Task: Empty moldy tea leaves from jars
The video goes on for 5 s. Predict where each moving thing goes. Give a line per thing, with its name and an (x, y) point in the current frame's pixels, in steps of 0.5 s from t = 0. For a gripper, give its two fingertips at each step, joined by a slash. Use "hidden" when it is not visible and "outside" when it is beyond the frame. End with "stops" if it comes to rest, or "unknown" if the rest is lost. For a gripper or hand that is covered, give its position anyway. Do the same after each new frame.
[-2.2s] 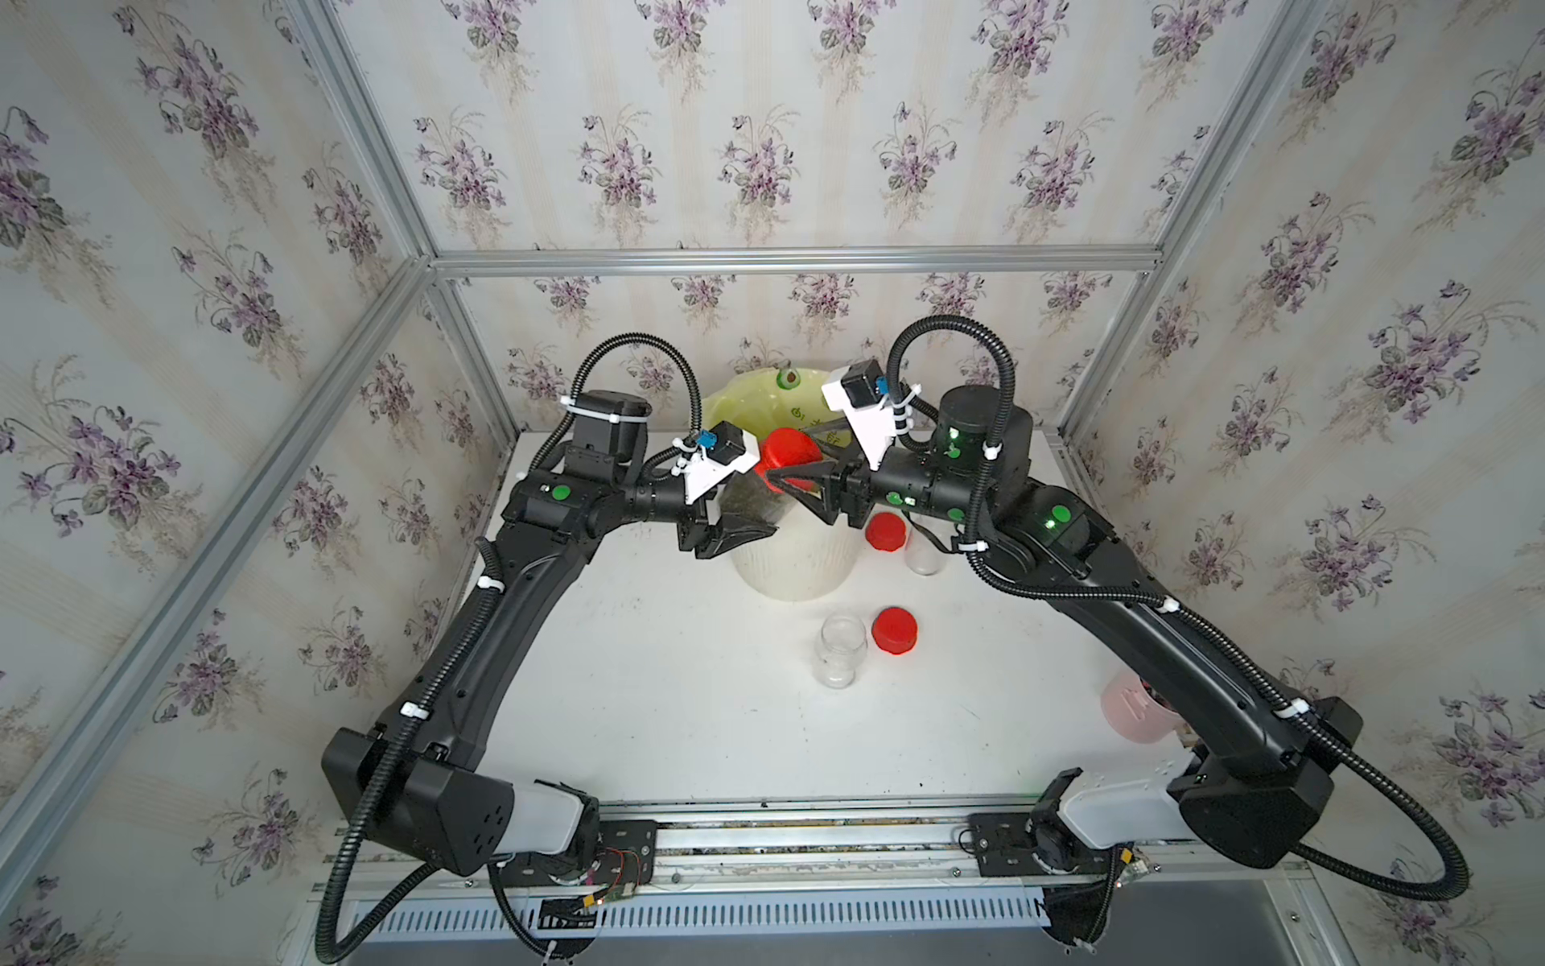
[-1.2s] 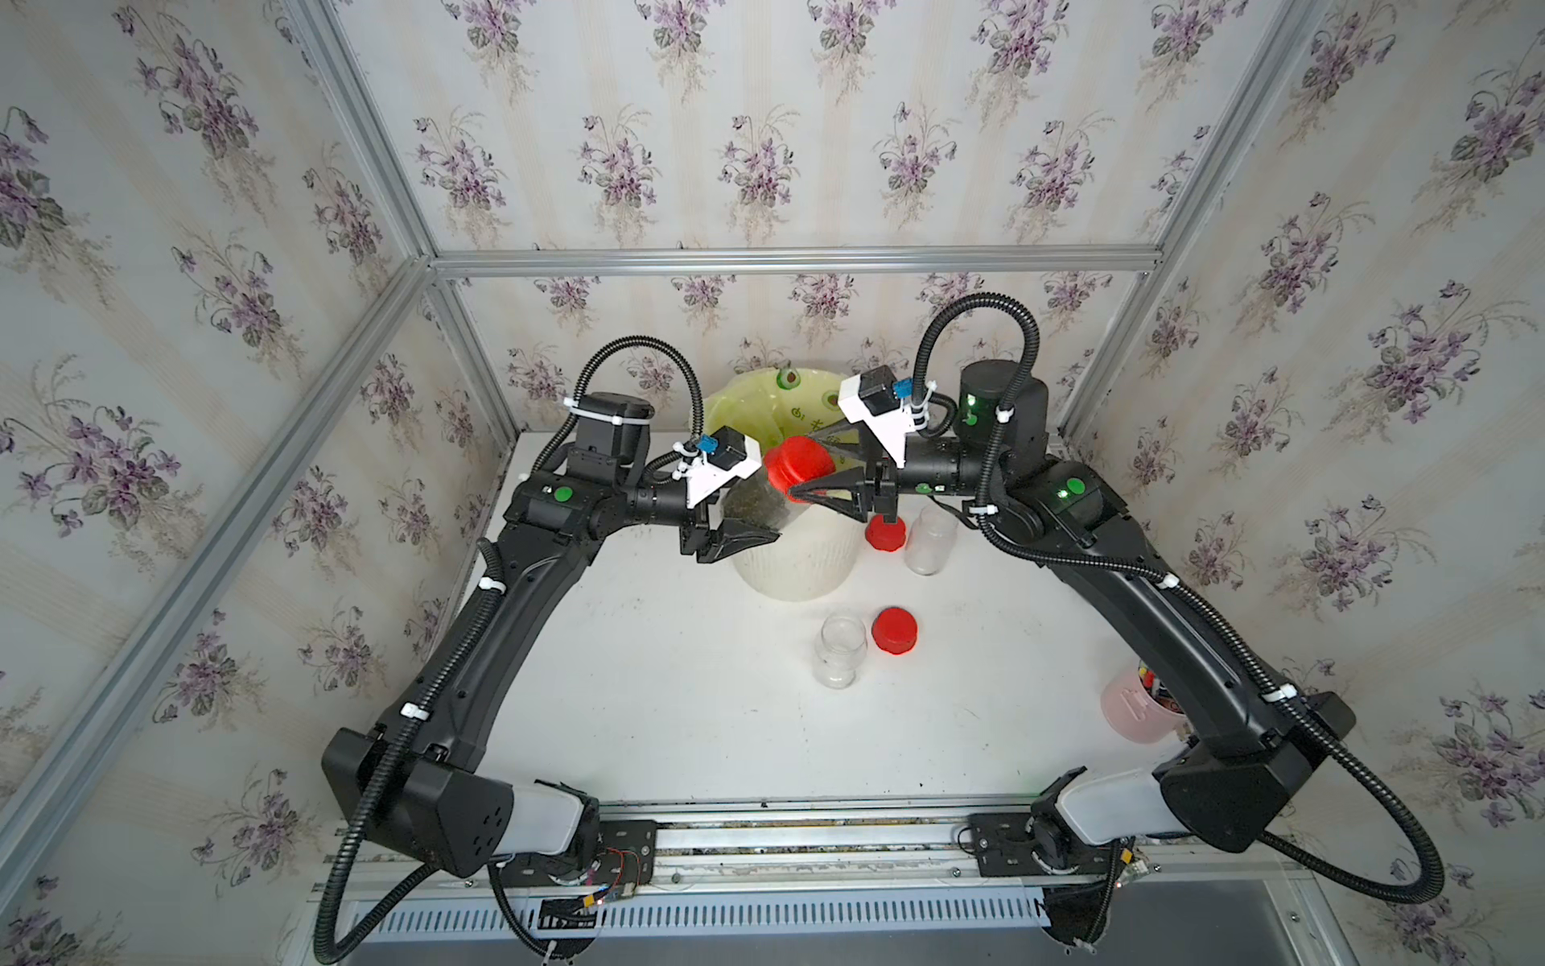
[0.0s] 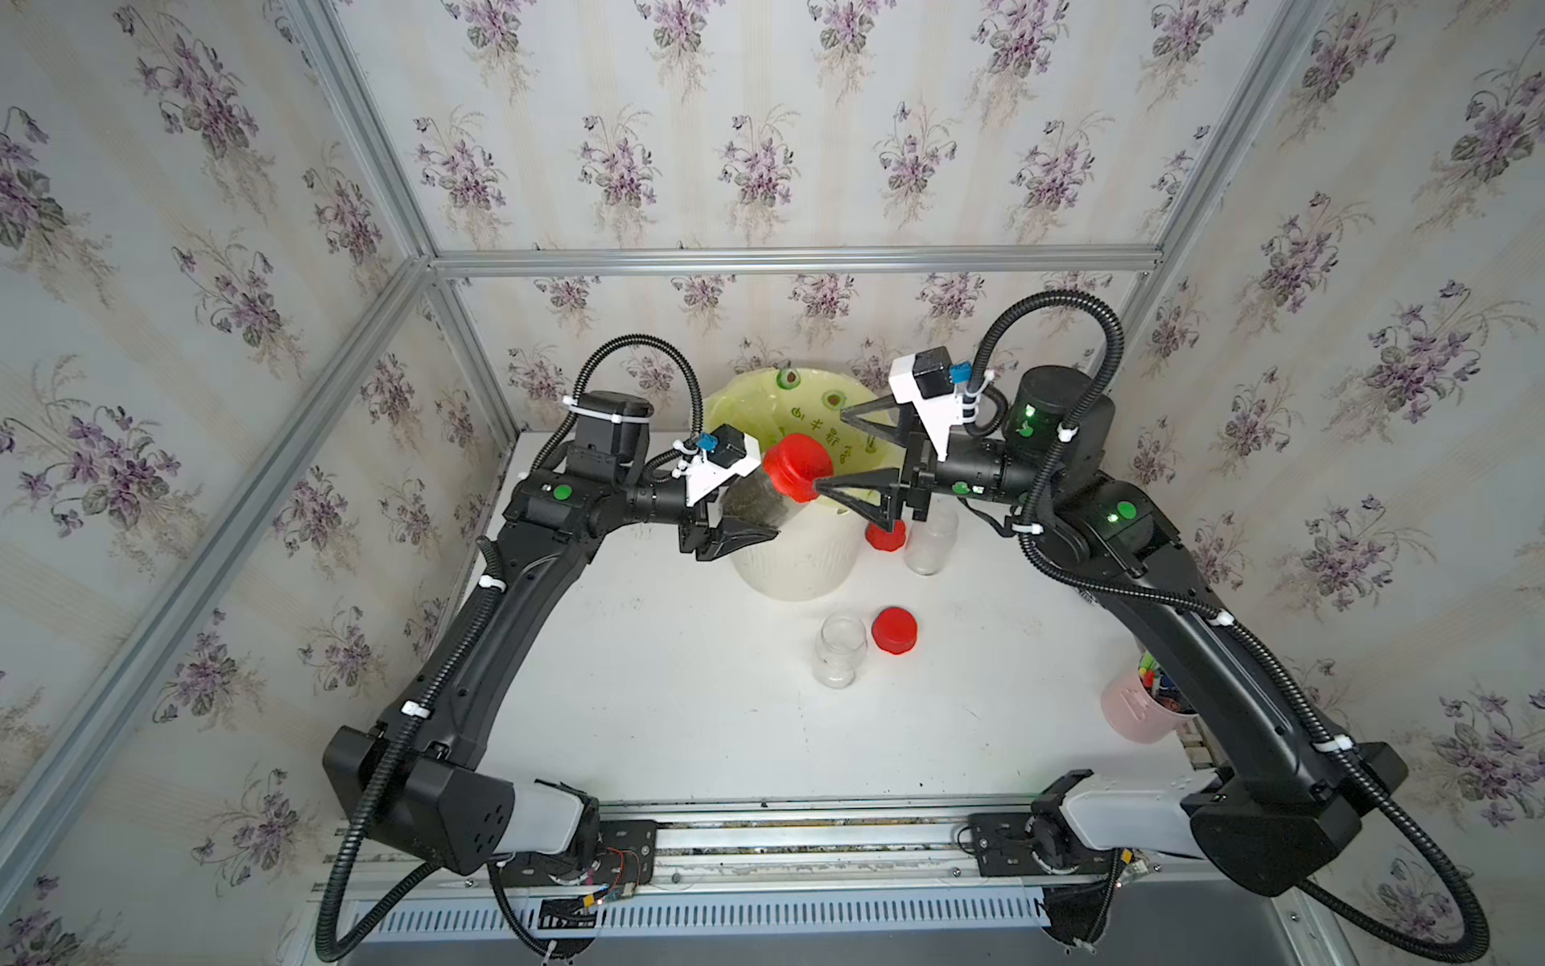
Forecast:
robot's right gripper: (819, 481)/(840, 417) (801, 475)/(835, 438) (785, 477)/(816, 444) (786, 473)/(802, 451) (783, 476)/(795, 443) (802, 484)/(809, 448) (813, 505)/(829, 439) (799, 466)/(832, 421) (767, 477)/(806, 442) (772, 477)/(810, 444) (780, 476)/(814, 445)

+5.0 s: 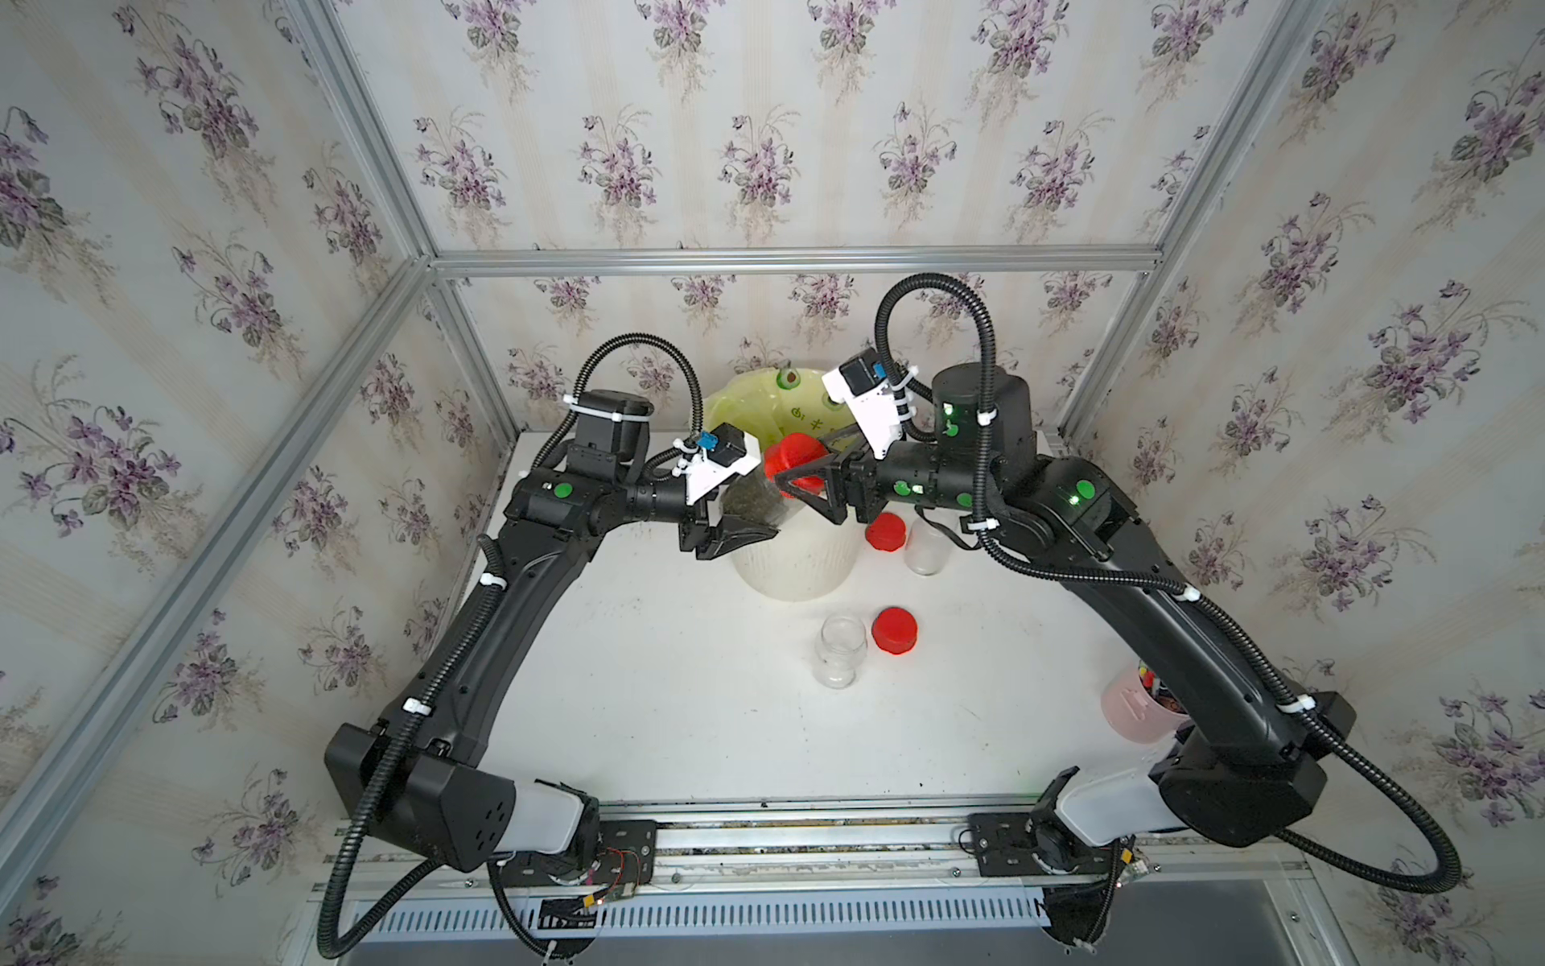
clear jar of tea leaves: (758, 495) (760, 497) (763, 497) (767, 489) (763, 461) (727, 430) (710, 420) (702, 420) stops
red jar lid: (797, 464) (799, 466) (804, 466) (818, 464) (850, 512) (787, 577) (763, 621) (749, 632) (750, 643) stops
robot's left gripper: (766, 478)/(775, 532) (766, 479)/(775, 532) (767, 481)/(775, 534) (766, 480)/(774, 533) (750, 453)/(762, 505) (716, 427)/(734, 478) (694, 412)/(718, 463) (685, 413)/(710, 461) stops
robot's right gripper: (780, 476)/(814, 445) (788, 476)/(813, 447) (796, 485)/(811, 446) (817, 475)/(829, 429) (840, 533)/(855, 493) (778, 596)/(795, 556) (752, 635)/(774, 602) (736, 647)/(762, 619) (739, 654)/(766, 629) stops

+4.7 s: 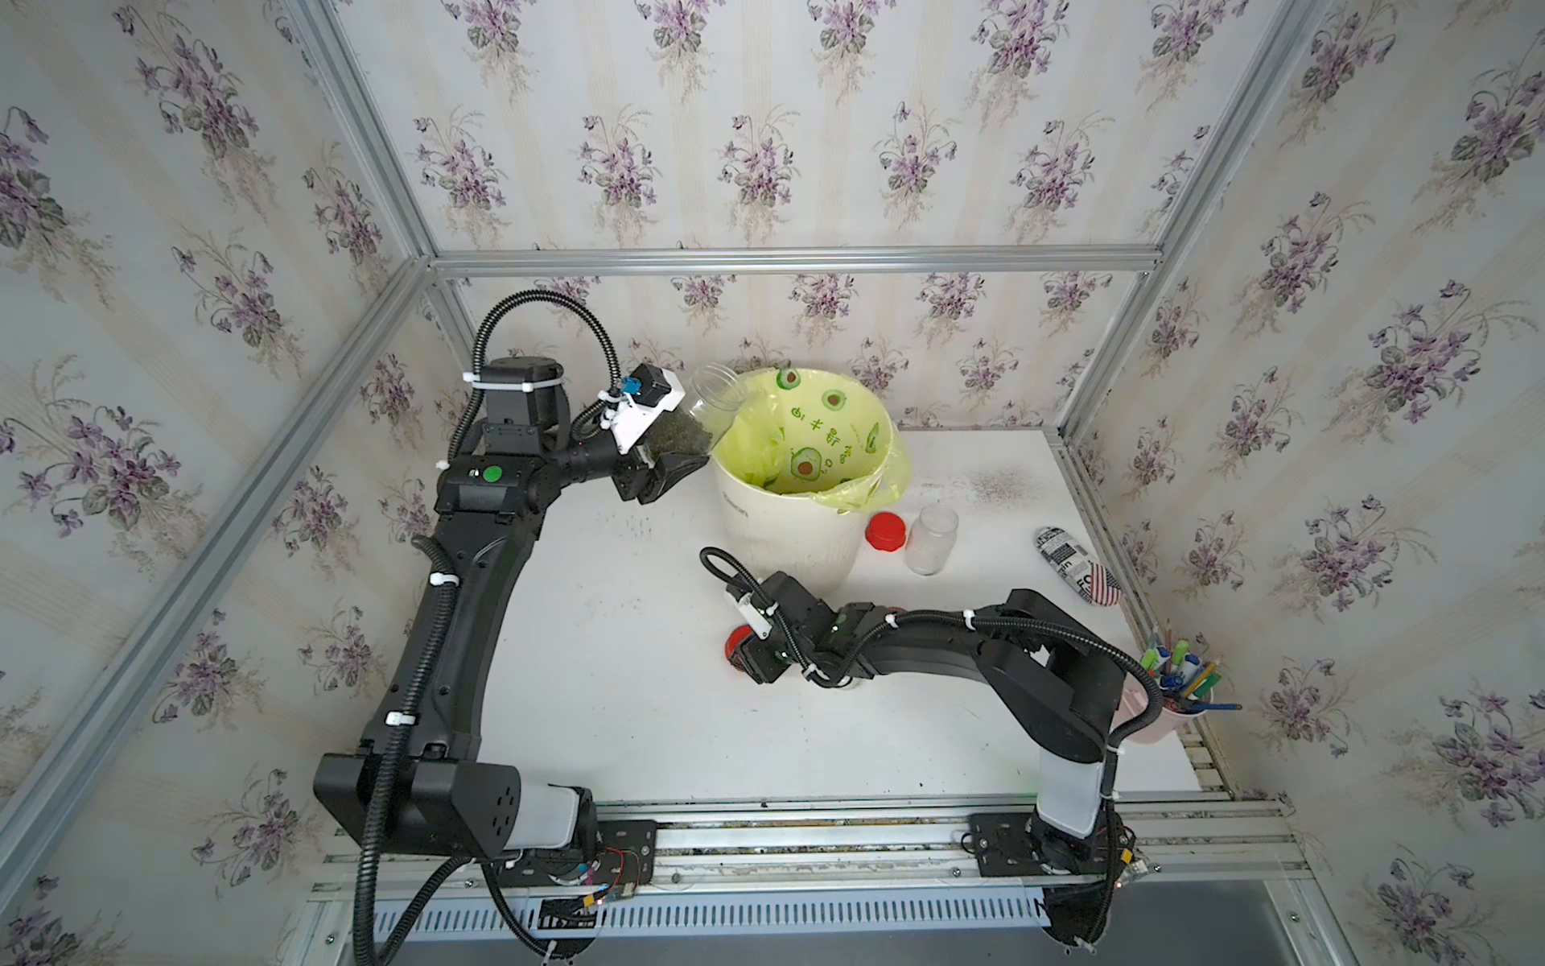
clear jar of tea leaves: (695, 418) (695, 418) (695, 417) (700, 412) (723, 404) (742, 405) (755, 415) (760, 427) stops
robot's left gripper: (679, 411)/(705, 458) (679, 411)/(705, 458) (679, 411)/(706, 459) (679, 405)/(706, 452) (693, 386)/(721, 438) (717, 363)/(733, 422) (729, 347)/(724, 404) (739, 351)/(720, 404) (741, 350)/(720, 402) (746, 353)/(728, 405) (750, 368)/(736, 421)
robot's right gripper: (735, 656)/(762, 632) (732, 659)/(762, 631) (729, 649)/(763, 618) (725, 616)/(766, 578) (760, 590)/(798, 553) (781, 610)/(813, 576) (781, 615)/(810, 584) (780, 622)/(804, 593) (778, 622)/(800, 593) (781, 621)/(803, 593) (792, 620)/(816, 591)

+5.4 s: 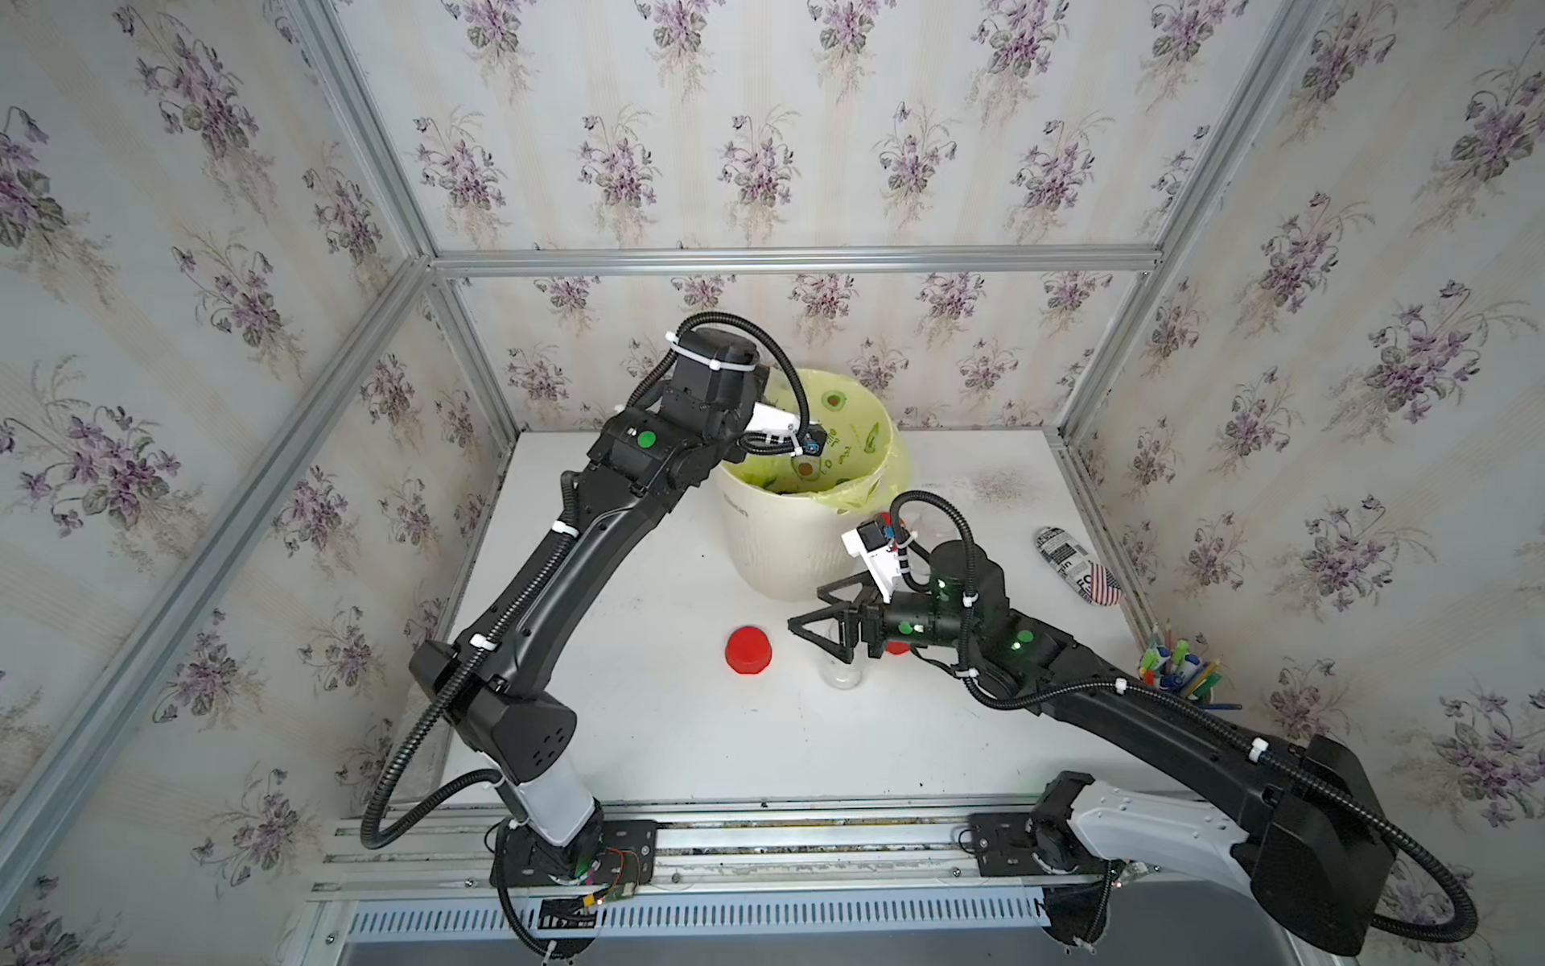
robot's left gripper: (750, 368)/(735, 421) (756, 366)/(743, 420) (757, 378)/(746, 433) (760, 391)/(749, 446) (763, 394)/(753, 449) (761, 398)/(752, 453) (763, 391)/(757, 447) (760, 391)/(756, 447) (759, 390)/(754, 445) (760, 386)/(760, 443) (756, 401)/(758, 456)

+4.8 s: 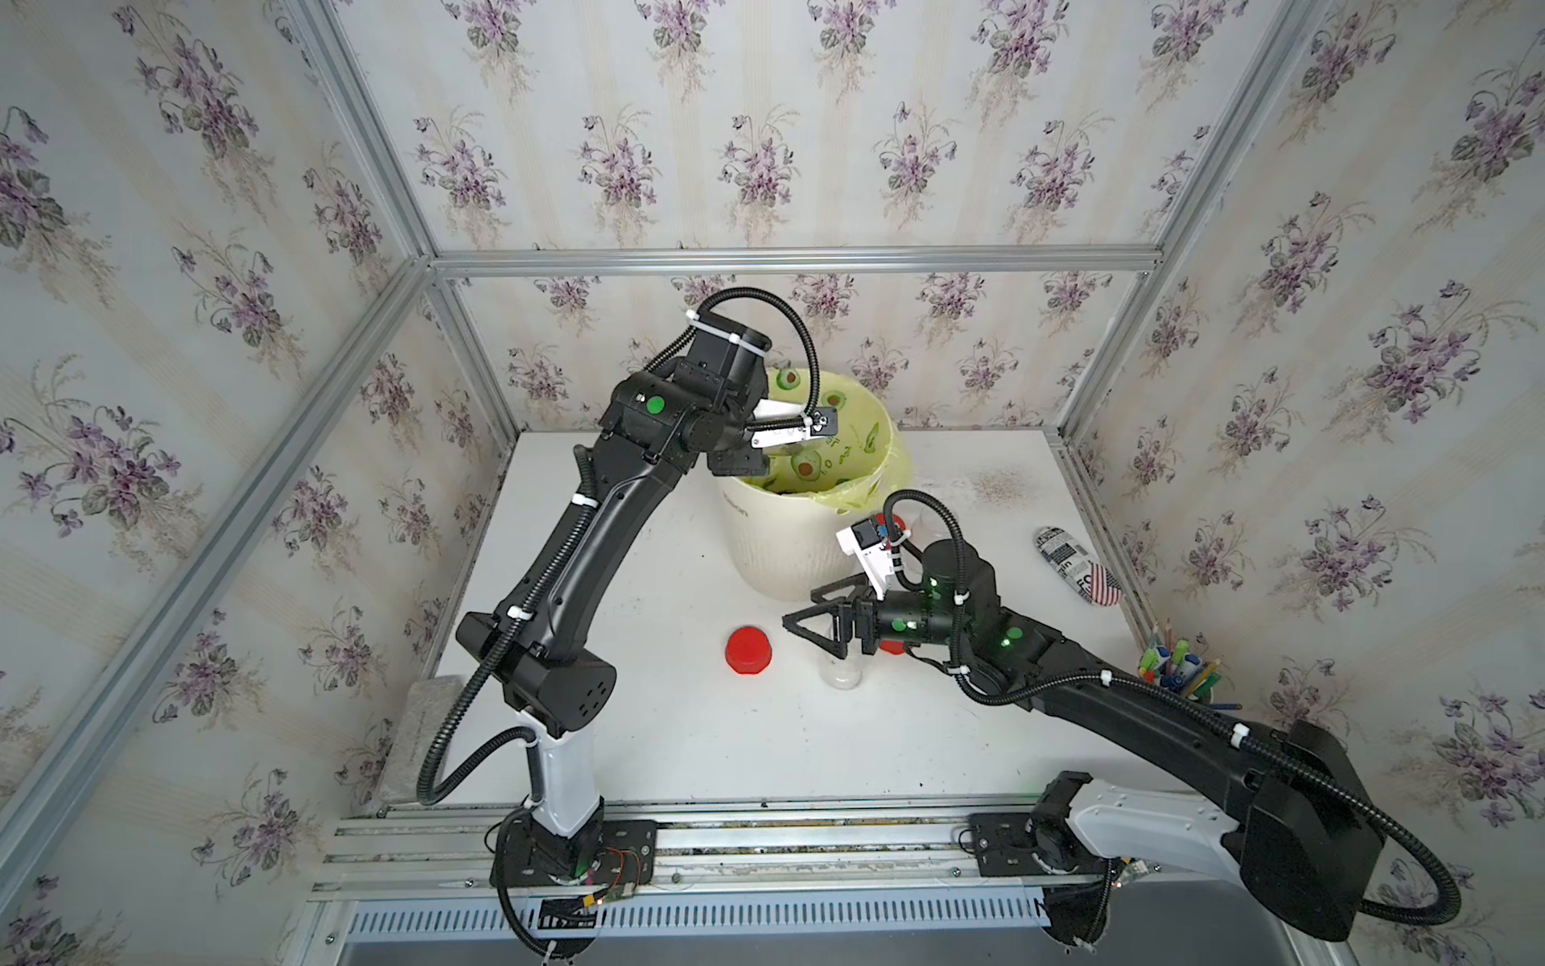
robot's right gripper: (788, 619)/(812, 597) (787, 616)/(810, 595) (784, 617)/(808, 596) (782, 617)/(805, 595) (780, 621)/(803, 600) (776, 622)/(800, 601) (773, 624)/(798, 602) (775, 624)/(800, 602) (810, 578)/(832, 560) (865, 500)/(881, 486) (856, 458)/(867, 449)

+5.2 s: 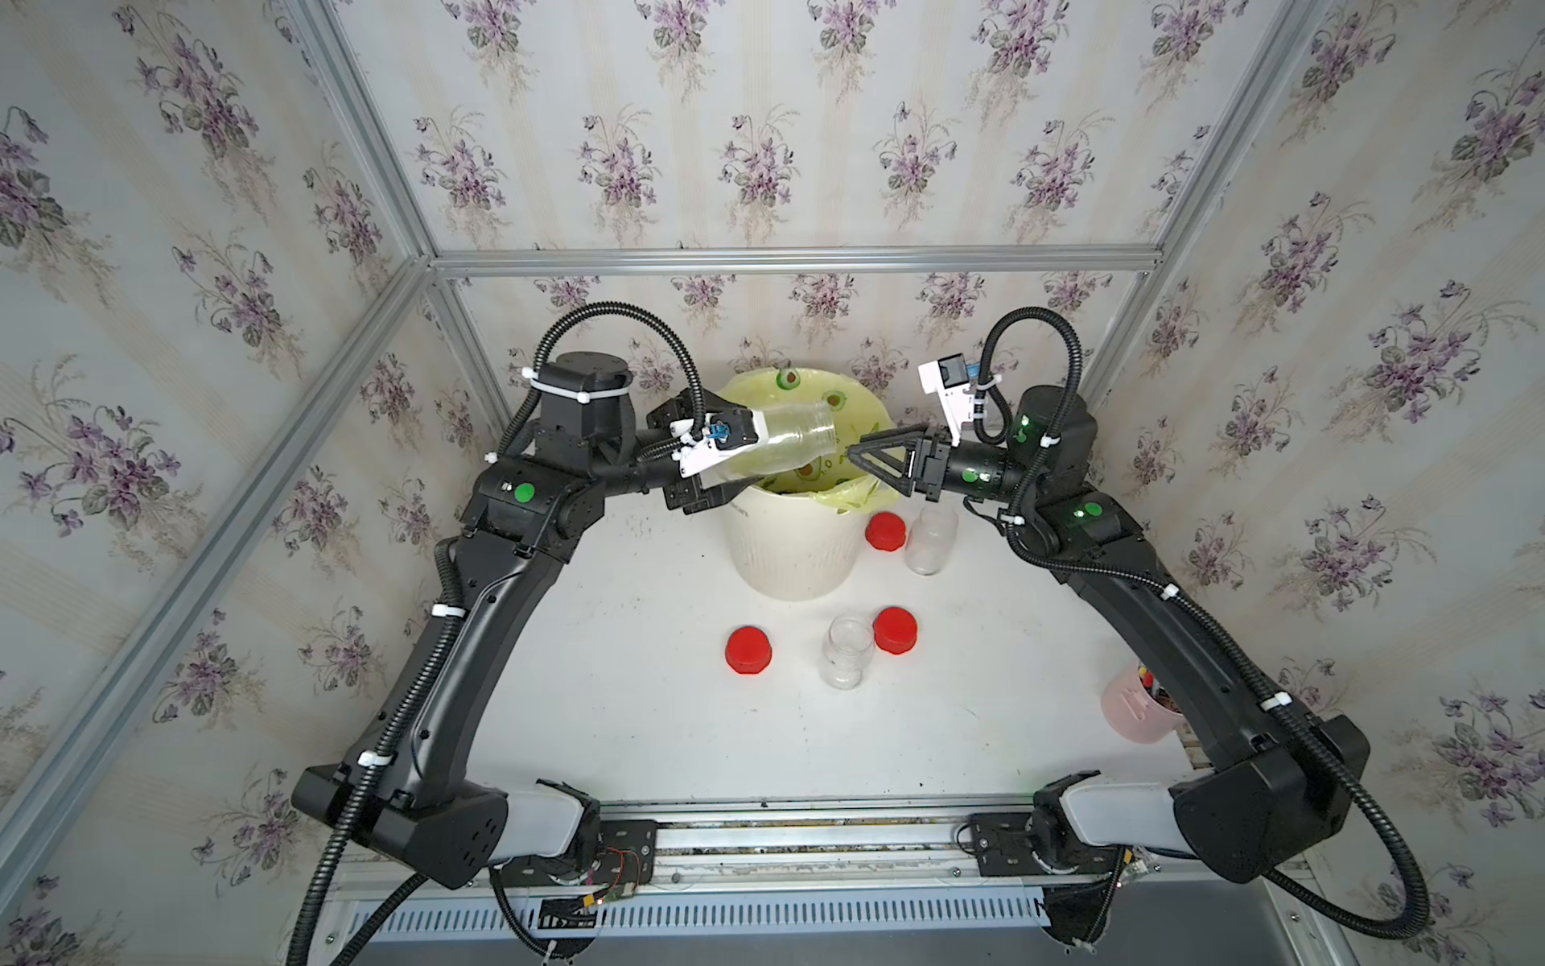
clear jar of tea leaves: (772, 442) (770, 442) (775, 454) (776, 461) (781, 463) (799, 459) (809, 472) (783, 568) (769, 661) (774, 683) (770, 676)
robot's left gripper: (743, 411)/(759, 475) (743, 414)/(759, 477) (747, 421)/(762, 486) (750, 430)/(763, 495) (751, 427)/(765, 496) (745, 414)/(765, 495) (697, 424)/(731, 494) (595, 371)/(668, 397) (559, 392)/(635, 402) (543, 402)/(620, 408) (537, 401)/(615, 406)
robot's right gripper: (851, 450)/(861, 442) (834, 448)/(840, 441) (816, 448)/(823, 439) (793, 454)/(795, 450) (793, 457)/(794, 456) (795, 457)/(796, 455) (842, 452)/(843, 451) (799, 560)/(802, 557) (785, 648)/(788, 645) stops

